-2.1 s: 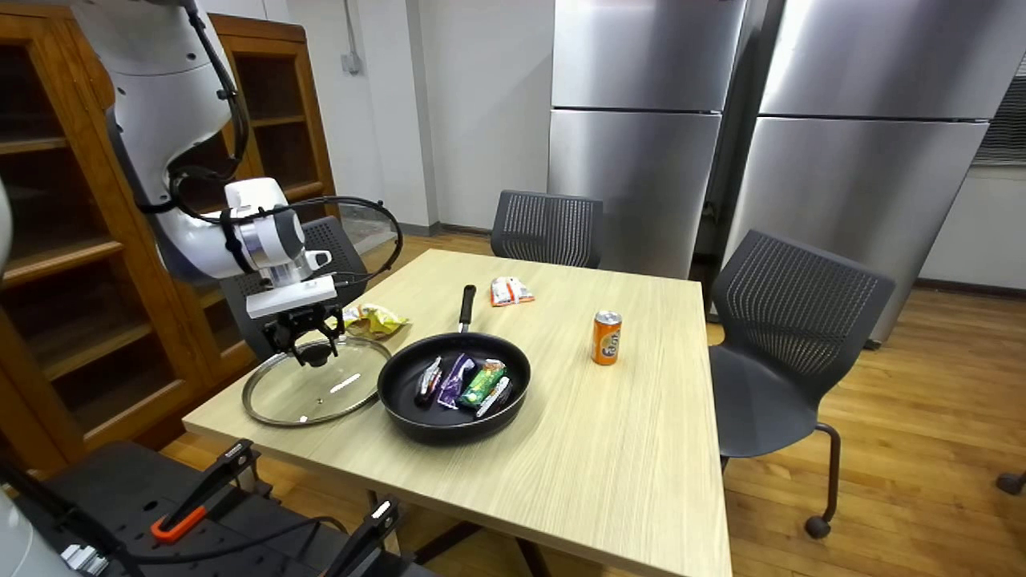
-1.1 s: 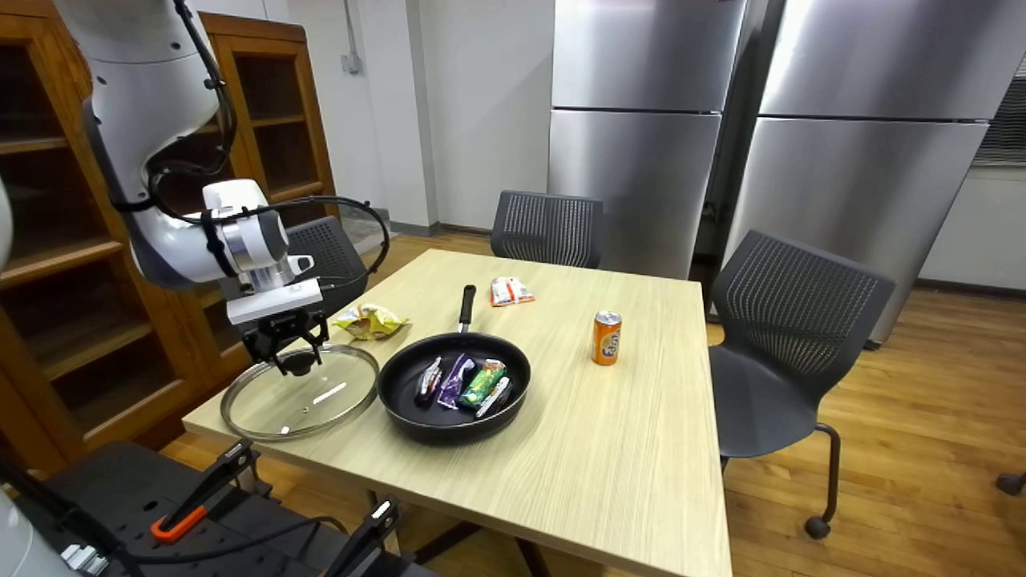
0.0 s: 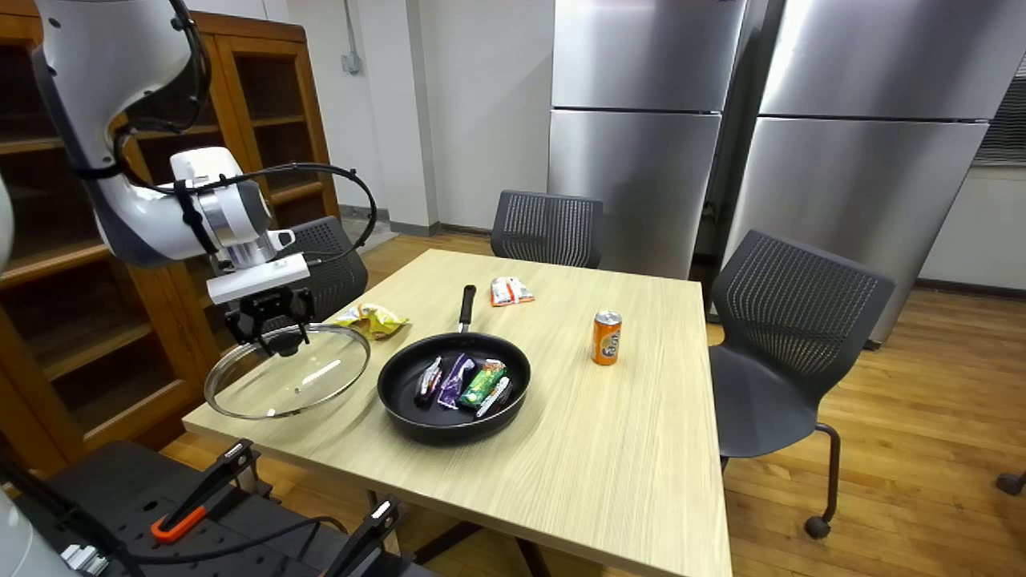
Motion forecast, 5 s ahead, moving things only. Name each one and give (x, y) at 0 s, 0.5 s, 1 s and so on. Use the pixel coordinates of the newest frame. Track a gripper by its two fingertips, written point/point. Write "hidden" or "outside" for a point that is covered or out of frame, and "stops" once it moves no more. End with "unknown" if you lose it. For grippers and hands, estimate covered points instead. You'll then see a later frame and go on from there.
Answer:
glass pan lid with black knob: (287, 370) (286, 360) (297, 351) (324, 350) (351, 350) (379, 350) (405, 355) (422, 361) (432, 368) (441, 367) (448, 366)
gripper: (305, 341)/(274, 354) (303, 330)/(271, 343) (314, 321)/(282, 334) (336, 315)/(303, 328) (362, 316)/(330, 327) (394, 320)/(362, 330) (421, 324)/(389, 333) (440, 331)/(407, 341) (448, 339)/(416, 348) (457, 337)/(426, 345) (463, 337)/(433, 346)

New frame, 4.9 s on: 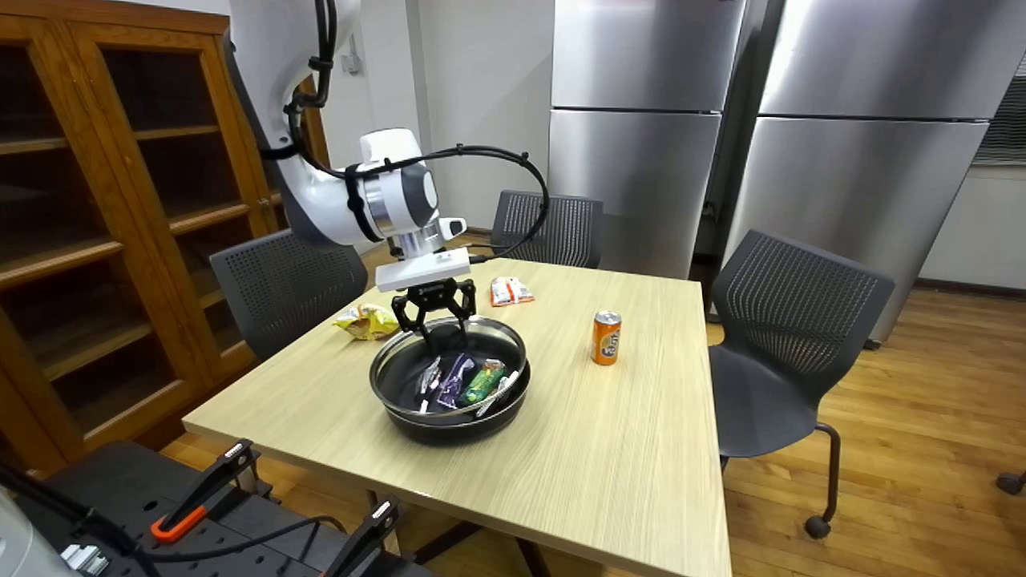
gripper: (462, 337)/(432, 345) (466, 339)/(436, 347) (469, 342)/(439, 350) (471, 345)/(441, 354) (475, 341)/(439, 351) (480, 333)/(435, 346) (481, 329)/(436, 341) (483, 314)/(437, 327) (474, 308)/(424, 320) (467, 310)/(413, 323) (467, 313)/(412, 326)

